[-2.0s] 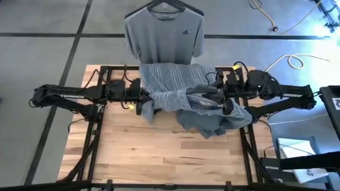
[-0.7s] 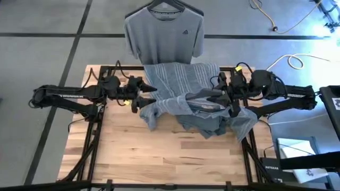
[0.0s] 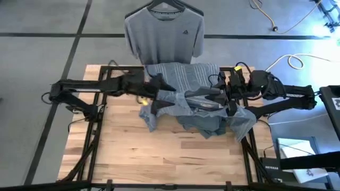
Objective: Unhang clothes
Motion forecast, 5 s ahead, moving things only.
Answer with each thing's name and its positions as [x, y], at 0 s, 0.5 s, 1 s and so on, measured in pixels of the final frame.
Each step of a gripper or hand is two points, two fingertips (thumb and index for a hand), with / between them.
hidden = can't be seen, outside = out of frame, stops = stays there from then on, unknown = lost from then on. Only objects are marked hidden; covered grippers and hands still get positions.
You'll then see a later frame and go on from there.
dark gray hanger: [203, 101] [203, 101] [201, 101] [198, 100] [195, 100] [194, 100] [201, 100] [209, 99] [205, 100] [203, 100] [205, 103]
left gripper: [176, 90]/[175, 104] [177, 94]/[177, 105] [174, 96]/[174, 103] [171, 98]/[170, 102] [169, 99]/[168, 101] [168, 98]/[168, 100] [167, 97]/[167, 99] [166, 95]/[165, 98] [167, 96]/[165, 98] [170, 94]/[169, 96] [171, 93]/[170, 95]
right gripper: [208, 91]/[205, 97] [208, 91]/[205, 97] [205, 88]/[203, 96] [203, 85]/[201, 94] [198, 85]/[198, 94] [197, 88]/[196, 94] [207, 89]/[205, 93] [218, 90]/[217, 93] [215, 93]/[214, 95] [212, 91]/[212, 96] [213, 94]/[213, 100]

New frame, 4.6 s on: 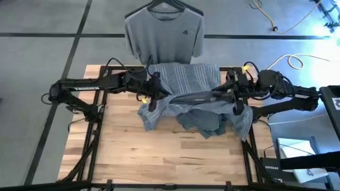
dark gray hanger: [203, 100] [206, 103] [208, 107] [208, 110] [204, 110] [201, 111] stops
left gripper: [171, 94]/[170, 95] [170, 93]/[170, 95] [170, 92]/[169, 94] [169, 90]/[169, 91] [184, 98]/[183, 103] [198, 102]/[193, 113] [196, 106]/[193, 113] [195, 110]/[193, 114] stops
right gripper: [211, 90]/[212, 97] [213, 95]/[214, 101] [216, 100]/[216, 106] [216, 104]/[215, 110] [209, 102]/[207, 108] [202, 100]/[201, 107] [201, 100]/[200, 107] [200, 99]/[199, 107] [204, 98]/[203, 107] [211, 100]/[211, 108] [216, 104]/[216, 111]

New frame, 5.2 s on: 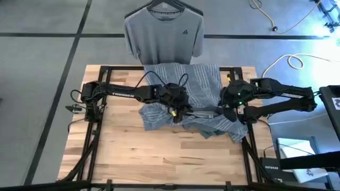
dark gray hanger: [199, 113] [198, 114] [195, 113] [195, 113] [195, 113] [195, 113] [195, 112] [194, 108] [195, 103] [199, 98] [202, 94]
left gripper: [192, 110]/[191, 112] [189, 111]/[188, 113] [185, 109]/[184, 111] [184, 109]/[183, 111] [184, 109]/[183, 111] [184, 109]/[183, 111] [183, 107]/[182, 110] [178, 102]/[177, 106] [169, 90]/[168, 96] [166, 84]/[166, 92] [167, 79]/[169, 87]
right gripper: [218, 105]/[218, 111] [230, 103]/[230, 109] [229, 91]/[230, 99] [194, 105]/[196, 112] [187, 107]/[190, 113] [189, 109]/[191, 113] [191, 109]/[192, 111] [195, 105]/[196, 108] [201, 99]/[202, 102] [208, 93]/[209, 96] [212, 88]/[212, 91]

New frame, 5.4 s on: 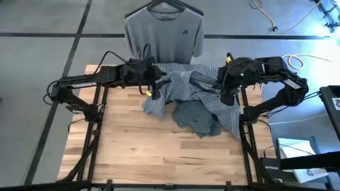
blue striped t-shirt: [193, 91] [191, 91] [189, 92] [185, 94] stops
dark gray hanger: [202, 90] [201, 86] [201, 91] [206, 86] [202, 100] [202, 126] [202, 139] [201, 140] [197, 148] [194, 153] [194, 153]
left gripper: [168, 74]/[172, 81] [161, 75]/[164, 81] [155, 84]/[156, 88] [155, 97]/[155, 99] [153, 100]/[153, 102] [152, 105]/[152, 107] [153, 108]/[153, 110] [154, 107]/[153, 109] [156, 107]/[155, 109] [159, 107]/[158, 109] [161, 110]/[160, 112]
right gripper: [213, 85]/[213, 88] [213, 84]/[212, 86] [209, 90]/[208, 92] [209, 83]/[209, 86] [206, 95]/[206, 98] [202, 119]/[203, 121] [197, 136]/[200, 137] [193, 131]/[195, 136] [192, 116]/[195, 123] [199, 83]/[203, 87] [206, 70]/[211, 73]

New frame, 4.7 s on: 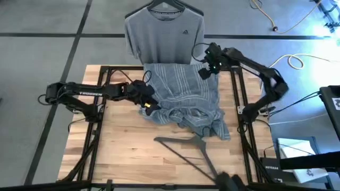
blue striped t-shirt: [184, 97] [184, 97] [184, 97] [188, 98] [193, 112] [191, 119] stops
left gripper: [161, 107]/[160, 109] [161, 112]/[160, 114] [161, 111]/[160, 113] [168, 99]/[167, 103] [168, 89]/[168, 93] [168, 92]/[167, 96] [166, 88]/[166, 93] [162, 65]/[162, 71] [146, 29]/[150, 34] [147, 9]/[152, 16] [149, 9]/[151, 13]
right gripper: [203, 65]/[208, 68] [208, 74]/[213, 76] [209, 73]/[211, 74] [217, 67]/[218, 69] [233, 92]/[234, 94] [206, 101]/[208, 103] [203, 100]/[206, 102] [216, 90]/[222, 93] [210, 86]/[216, 91] [201, 82]/[206, 86] [200, 77]/[205, 81]
hand on the left: outside outside outside outside outside outside outside outside [115, 186]/[100, 178] [122, 157]/[103, 140] [126, 148]/[108, 134]

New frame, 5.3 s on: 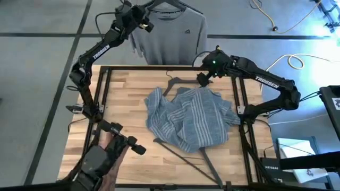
gray t-shirt with logo: [168, 38] [170, 37] [172, 37] [170, 36] [169, 34] [167, 34] [164, 34] [161, 35] [158, 35] [151, 37] [147, 41]
dark gray hanger: [167, 10] [169, 10] [172, 10] [170, 10] [168, 7] [166, 6] [164, 7] [162, 9] [160, 9] [154, 12] [150, 18]
left gripper: [149, 11]/[151, 13] [149, 13]/[150, 15] [152, 19]/[153, 21] [153, 21]/[154, 23] [152, 18]/[153, 21] [150, 17]/[151, 20] [148, 17]/[149, 20] [145, 18]/[146, 20] [142, 17]/[143, 20] [135, 19]/[136, 21] [132, 22]/[133, 25]
right gripper: [201, 71]/[206, 74] [205, 60]/[210, 64] stops
hand on the left: [128, 146]/[110, 133] [125, 147]/[109, 131] [126, 156]/[118, 140] [125, 158]/[118, 142] [123, 156]/[115, 140] [121, 158]/[114, 142] [116, 159]/[109, 143] [111, 161]/[103, 145] [106, 162]/[98, 145] [92, 173]/[84, 156] [86, 183]/[78, 164]

